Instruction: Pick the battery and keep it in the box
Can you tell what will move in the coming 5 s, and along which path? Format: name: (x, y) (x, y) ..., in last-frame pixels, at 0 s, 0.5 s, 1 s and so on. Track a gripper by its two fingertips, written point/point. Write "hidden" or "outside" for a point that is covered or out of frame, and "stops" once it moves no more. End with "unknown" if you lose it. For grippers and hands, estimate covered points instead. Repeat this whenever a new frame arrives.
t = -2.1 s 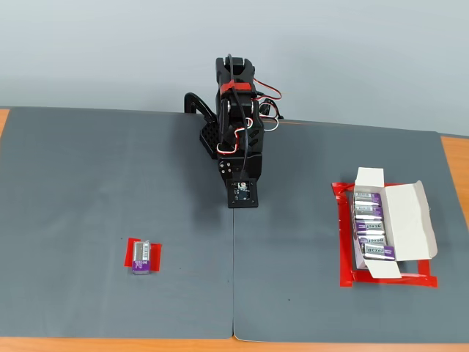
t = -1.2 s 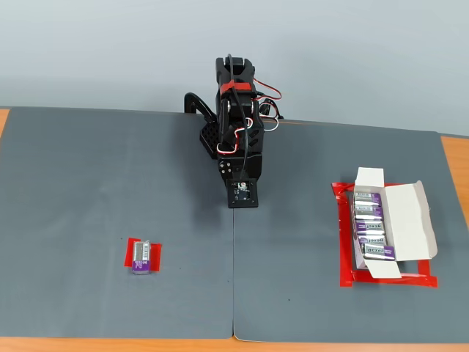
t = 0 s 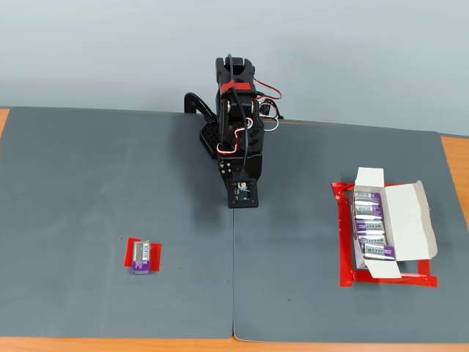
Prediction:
gripper: (238, 208)/(238, 208) (238, 208)/(238, 208) (240, 207)/(240, 207) (239, 212)/(239, 212) (198, 220)/(198, 220) (167, 237)/(167, 237) (159, 249)/(159, 249) (153, 255)/(136, 251) (156, 256)/(127, 252) (157, 261)/(128, 257) (153, 267)/(125, 264)

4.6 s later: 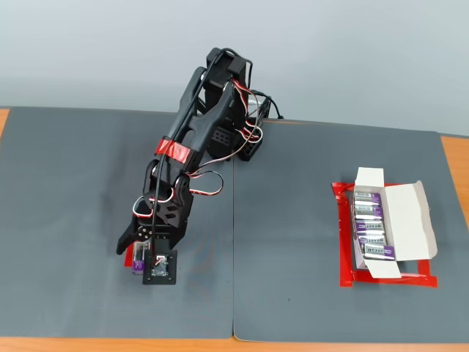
purple and silver 9V battery: (141, 257) (141, 257) (141, 257) (141, 257) hidden hidden (189, 252) (239, 252) (315, 247) (368, 225) (373, 220)
gripper: (157, 260)/(129, 257) (153, 267)/(124, 264) (153, 267)/(124, 264) (157, 263)/(128, 260) (156, 262)/(146, 261) (155, 262)/(144, 261) (170, 263)/(159, 262) (239, 269)/(228, 270) (327, 249)/(320, 255) (377, 226)/(374, 233) (392, 211)/(392, 219)

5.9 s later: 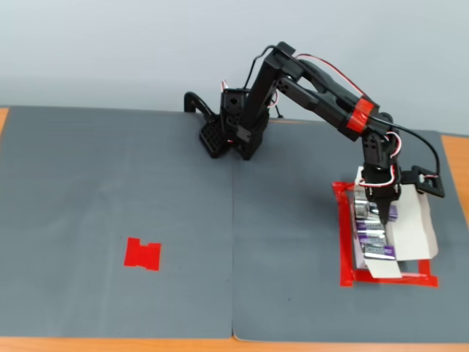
purple and silver 9V battery: (382, 212) (377, 221) (373, 229) stops
gripper: (388, 212)/(388, 221) (388, 212)/(388, 227) (399, 193)/(395, 203) (381, 185)/(381, 185) (278, 181)/(278, 181) (254, 192)/(254, 192) (249, 209)/(249, 209) (239, 215)/(239, 215) stops

